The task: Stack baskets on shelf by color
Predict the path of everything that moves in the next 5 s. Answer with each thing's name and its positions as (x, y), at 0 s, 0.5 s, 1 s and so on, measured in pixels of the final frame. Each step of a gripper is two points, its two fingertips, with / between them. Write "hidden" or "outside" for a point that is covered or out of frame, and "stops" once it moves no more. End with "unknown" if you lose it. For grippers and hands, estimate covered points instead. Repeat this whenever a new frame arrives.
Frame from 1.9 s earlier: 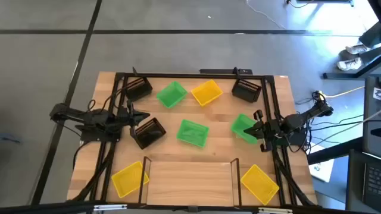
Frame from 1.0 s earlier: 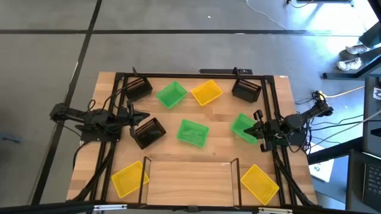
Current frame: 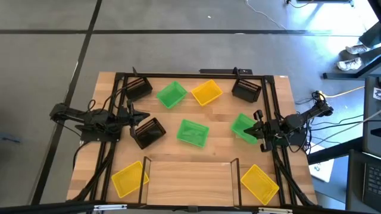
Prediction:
robot's left gripper: (150, 114)/(150, 114) (150, 114)/(150, 114) (135, 94)/(135, 94) (144, 86)/(144, 86) (144, 105)/(144, 105) (145, 106)/(145, 106) (145, 110)/(147, 112) (144, 114)/(147, 116) (144, 115)/(147, 117) (143, 120)/(146, 122) (145, 123)/(147, 125)
robot's right gripper: (244, 131)/(244, 131) (244, 131)/(244, 131) (244, 131)/(244, 131) (244, 130)/(244, 130) (243, 122)/(243, 122) (243, 123)/(243, 122) (243, 123)/(243, 122) (244, 121)/(244, 121) (246, 112)/(247, 112) (244, 111)/(244, 111) (243, 112)/(243, 112)

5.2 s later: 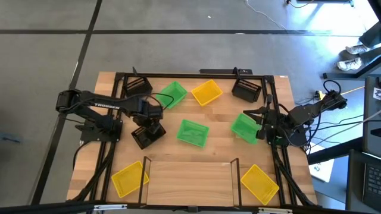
black plastic basket: (148, 133) (148, 133) (153, 133) (162, 127) (174, 127) (176, 152) (176, 170) (174, 182) (168, 184) stops
robot's left gripper: (145, 124)/(147, 125) (145, 126)/(147, 127) (150, 126)/(150, 126) (160, 117)/(160, 117) (170, 121)/(170, 121) (172, 152)/(172, 152) (172, 171)/(172, 171) (162, 184)/(162, 184) (159, 182)/(159, 182) stops
robot's right gripper: (243, 112)/(243, 112) (243, 112)/(243, 112) (243, 112)/(243, 112) (243, 112)/(243, 112) (243, 112)/(243, 112) (243, 112)/(243, 112) (242, 121)/(242, 121) (243, 128)/(243, 128) stops

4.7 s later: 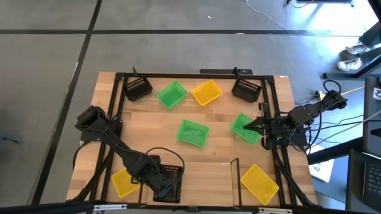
robot's left gripper: (159, 182)/(159, 182) (158, 182)/(161, 182) (159, 182)/(161, 182) (157, 184)/(160, 184) (160, 175)/(163, 175) (172, 147)/(174, 149) (173, 126)/(175, 128) (164, 108)/(166, 111) (149, 96)/(151, 98) (145, 95)/(147, 98) (145, 95)/(147, 98)
robot's right gripper: (243, 128)/(243, 128) (243, 128)/(243, 128) (243, 128)/(243, 128) (243, 128)/(243, 128) (243, 128)/(243, 128) (246, 138)/(246, 137) (245, 115)/(245, 115) (242, 107)/(242, 107) (229, 111)/(229, 111) (207, 114)/(208, 112) (199, 119)/(202, 117)

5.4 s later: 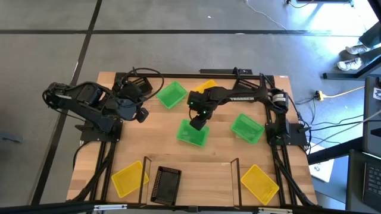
green plastic basket: (193, 133) (193, 133) (193, 133) (189, 129) (185, 123) (185, 126) (191, 145) (195, 167) (191, 179) stops
robot's left gripper: (145, 95)/(147, 98) (145, 95)/(147, 98) (145, 95)/(147, 98) (145, 95)/(147, 98) (143, 98)/(145, 101) (140, 102)/(141, 106) (130, 97)/(130, 101) stops
robot's right gripper: (199, 124)/(201, 122) (198, 125)/(200, 122) (198, 128)/(200, 125) (197, 126)/(197, 126) (194, 123)/(195, 123) (197, 120)/(197, 120) (207, 156)/(207, 156) (209, 177)/(209, 177) (202, 186)/(202, 186) stops

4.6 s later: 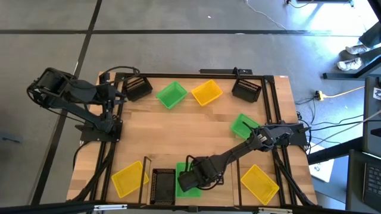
robot's right gripper: (199, 183)/(200, 183) (200, 185)/(202, 185) (209, 165)/(211, 165) (203, 123)/(204, 122) (200, 106)/(201, 104) (198, 97)/(199, 97) (196, 101)/(196, 100) (195, 101)/(197, 100) (197, 100)/(199, 99) (197, 104)/(199, 102) (200, 104)/(200, 104)

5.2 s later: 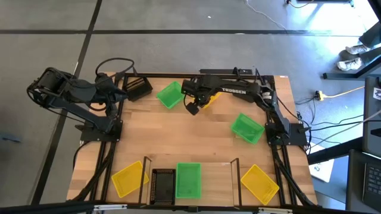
yellow plastic basket: (205, 93) (208, 119) (212, 144) (214, 163) (215, 171) (215, 177) stops
robot's left gripper: (128, 94)/(129, 97) (127, 94)/(128, 97) (127, 94)/(128, 97) (128, 98)/(128, 101) (128, 105)/(128, 108) (128, 105)/(128, 108) (128, 105)/(128, 108) (128, 105)/(128, 108) (128, 100)/(129, 102) (128, 97)/(129, 99) (124, 98)/(126, 100)
robot's right gripper: (202, 104)/(202, 104) (199, 126)/(199, 126) (209, 162)/(209, 162) (222, 183)/(222, 183) (222, 190)/(222, 190) (221, 195)/(221, 195) (221, 195)/(221, 194) (222, 199)/(222, 197) (214, 170)/(214, 168) (211, 116)/(212, 115) (230, 100)/(231, 99)

